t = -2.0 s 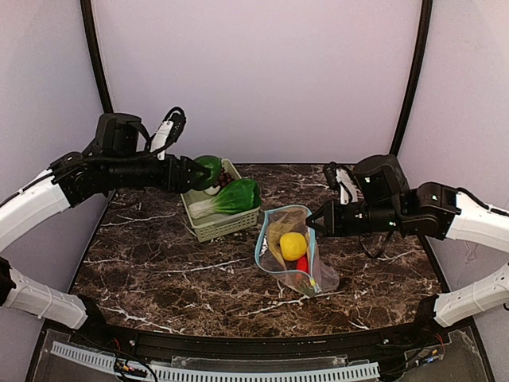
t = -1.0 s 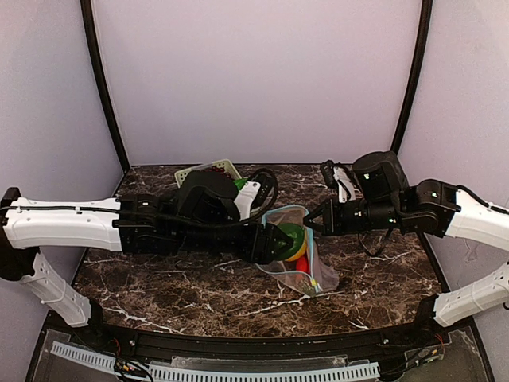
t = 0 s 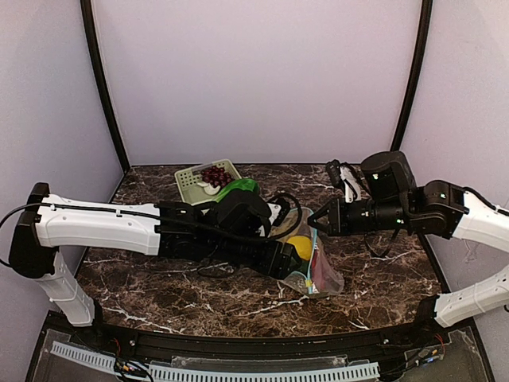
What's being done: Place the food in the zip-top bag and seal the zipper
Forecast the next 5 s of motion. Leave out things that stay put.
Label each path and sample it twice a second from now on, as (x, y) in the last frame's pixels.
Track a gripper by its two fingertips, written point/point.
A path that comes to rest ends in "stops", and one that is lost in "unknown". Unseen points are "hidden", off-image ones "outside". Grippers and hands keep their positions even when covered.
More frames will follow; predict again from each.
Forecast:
clear zip-top bag with blue zipper: (299, 254) (297, 254) (296, 255) (296, 255) (294, 255) (290, 255) stops
bunch of purple grapes: (216, 177) hidden hidden (216, 177) (219, 177) (219, 177) (220, 175) (222, 174) (211, 166) (208, 184) (207, 198)
left black gripper: (301, 264)/(297, 252) (285, 225)/(280, 218) (251, 186)/(245, 182) (224, 175)/(216, 171) (220, 176)/(210, 177) (221, 175)/(210, 177) (220, 175)/(211, 176) (220, 174)/(214, 175) (207, 155)/(204, 153) (201, 167)/(198, 164) (204, 176)/(202, 173)
right black gripper: (307, 222)/(308, 220) (309, 222)/(310, 219) (311, 222)/(312, 220) (309, 222)/(310, 220) (304, 222)/(305, 220) (299, 222)/(300, 220) (296, 223)/(297, 221) (294, 224)/(294, 222) stops

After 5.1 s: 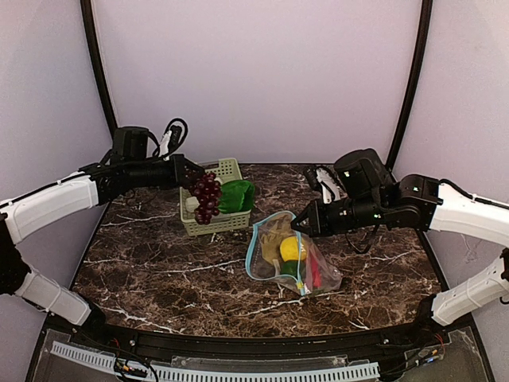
clear zip-top bag with blue zipper: (288, 257) (287, 255) (290, 252) (293, 250) (293, 252) (293, 255) (297, 257) (300, 256) (299, 256) (298, 257) (299, 260)
bunch of purple grapes: (206, 197) (228, 216) (253, 228) (280, 238) (289, 229) (292, 235) (295, 256) (300, 263) (299, 261) (296, 258) (295, 260)
red vegetable with green top: (314, 274) (312, 272) (312, 271) (312, 270) (310, 268) (312, 269) (317, 272) (319, 273) (320, 273) (322, 275) (327, 281)
left black gripper: (204, 172)/(202, 169) (227, 182)/(224, 179) (254, 192)/(252, 190) (283, 203)/(281, 200) (293, 192)/(291, 189) (297, 205)/(295, 202) (302, 236)/(300, 233) (310, 240)/(308, 237) (306, 239)/(304, 236) (303, 238)/(299, 234) (296, 225)/(290, 220)
right black gripper: (290, 226)/(291, 224) (292, 223)/(293, 220) (299, 220)/(300, 218) (306, 218)/(307, 216) (307, 219)/(308, 217) (308, 221)/(308, 219) stops

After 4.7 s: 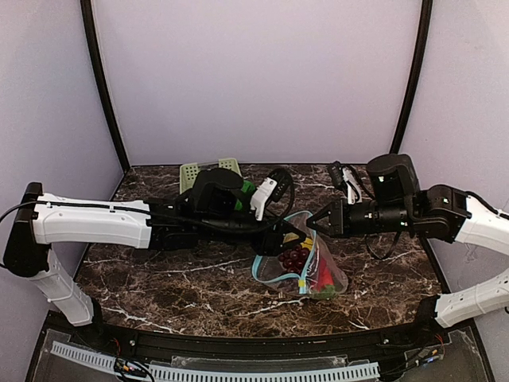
clear zip-top bag with blue zipper: (298, 259) (300, 262) (300, 261) (300, 261) (302, 260) (301, 258) (295, 252) (290, 251) stops
yellow lemon: (301, 249) (299, 255) (300, 253) (300, 252) (301, 252) (294, 254) (261, 262) (270, 255) stops
red vegetable with green top: (324, 279) (328, 282) (328, 281) (328, 280) (328, 280) (324, 283) (299, 299) (292, 298) stops
left black gripper: (306, 238)/(301, 232) (284, 217)/(279, 212) (252, 243)/(247, 238) (264, 268)/(259, 263) (271, 282)/(267, 276) (272, 274)/(270, 271) (289, 236)/(287, 233) (280, 238)/(278, 235) (265, 231)/(262, 227) (245, 212)/(240, 207) (224, 196)/(219, 191)

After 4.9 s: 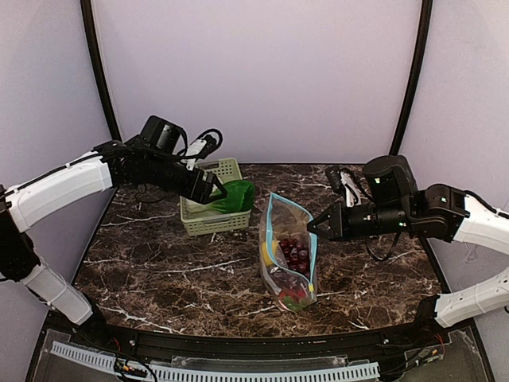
bunch of purple grapes: (293, 257) (292, 255) (291, 255) (289, 254) (287, 253) (287, 252) (288, 251) (285, 250) (283, 249) (290, 248) (292, 250)
green and white bok choy: (224, 198) (224, 198) (224, 198) (224, 198) (224, 197) (218, 175) (208, 137) (218, 134) (244, 157) (271, 175) (287, 198)
red vegetable with green top: (292, 297) (294, 295) (294, 295) (294, 295) (294, 294) (294, 292) (295, 292) (294, 290) (295, 285) (303, 278) (306, 281)
left black gripper: (227, 195)/(221, 190) (209, 199)/(205, 195) (206, 212)/(209, 202) (206, 210)/(209, 202) (205, 209)/(209, 201) (204, 191)/(205, 185) (201, 160)/(199, 156) (219, 164)/(215, 161) (251, 193)/(247, 189) (278, 210)/(273, 207) (284, 231)/(279, 227)
right black gripper: (307, 228)/(308, 225) (305, 224)/(306, 222) (302, 224)/(303, 221) (299, 224)/(300, 222) (295, 224)/(296, 221) (295, 221)/(295, 219) (297, 218)/(297, 216) (294, 217)/(295, 214) (291, 215)/(292, 212) (296, 211)/(296, 209) (300, 213)/(300, 211)

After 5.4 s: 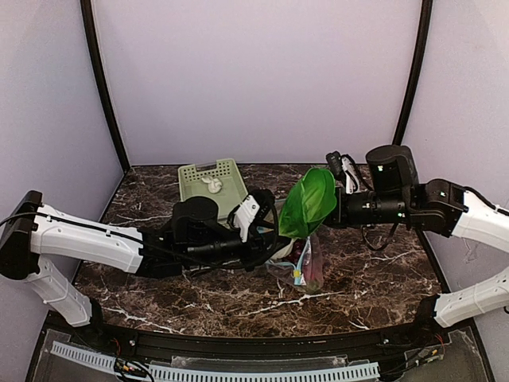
clear zip-top bag with blue zipper: (292, 248) (293, 246) (296, 248) (299, 253) (303, 255) (307, 255) (308, 255) (308, 255) (308, 255) (296, 240) (292, 246)
bunch of purple grapes: (295, 251) (294, 250) (298, 247) (306, 251) (312, 253) (317, 253) (317, 252) (317, 250) (317, 250) hidden hidden
green and white bok choy: (302, 213) (304, 206) (303, 205) (301, 206) (299, 212) (294, 230) (293, 235) (291, 238) (289, 239) (303, 228) (301, 236)
red vegetable with green top: (310, 278) (308, 277) (308, 280) (306, 284) (314, 285) (325, 284) (327, 283) (329, 283) (329, 283) (306, 277) (310, 279)
left black gripper: (289, 242)/(284, 236) (293, 233)/(288, 228) (289, 228)/(284, 221) (288, 231)/(281, 216) (284, 237)/(273, 219) (272, 242)/(265, 236) (273, 253)/(267, 246) (273, 261)/(268, 254) (272, 259)/(269, 255) (275, 233)/(273, 230) (272, 237)/(271, 235)
right black gripper: (308, 214)/(309, 212) (310, 211)/(311, 208) (314, 211)/(315, 208) (316, 213)/(317, 211) (316, 216)/(317, 214) (316, 217)/(317, 214) (316, 217)/(317, 215) (316, 217)/(317, 215) (316, 218)/(317, 215) (325, 209)/(326, 206) (326, 208)/(328, 204)

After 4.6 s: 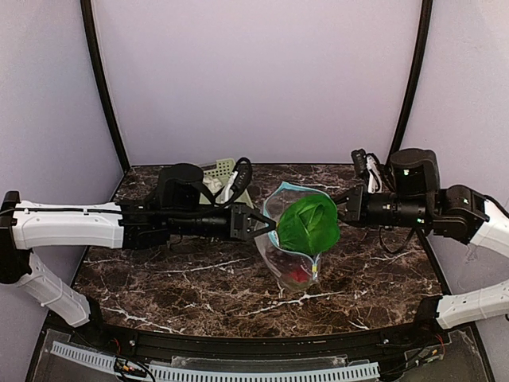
clear zip-top bag with blue zipper: (293, 236) (292, 248) (292, 251) (292, 251) (292, 251) (290, 251) (287, 251) (285, 252) (284, 253) stops
green and white bok choy: (306, 225) (300, 238) (298, 242) (298, 242) (296, 242) (293, 240) (288, 231) (287, 230) (285, 240) (288, 260) (292, 261)
red vegetable with green top: (300, 275) (311, 280) (316, 282) (315, 282) (314, 283) (311, 284) (303, 287) (303, 285) (301, 285) (289, 293) (279, 298)
left black gripper: (276, 226)/(274, 224) (271, 239)/(270, 237) (270, 244)/(269, 241) (270, 242)/(269, 240) (270, 241)/(269, 239) (272, 240)/(270, 238) (275, 237)/(273, 235) (276, 239)/(274, 237) (274, 240)/(272, 238) (272, 234)/(270, 232) (274, 234)/(273, 232)
right black gripper: (328, 207)/(328, 203) (325, 209)/(328, 205) (321, 211)/(325, 206) (296, 232)/(300, 227) (280, 245)/(284, 239) (274, 248)/(278, 241) (278, 237)/(280, 230) (283, 233)/(286, 226) (281, 242)/(283, 235) (290, 263)/(290, 256) (288, 256)/(292, 250)

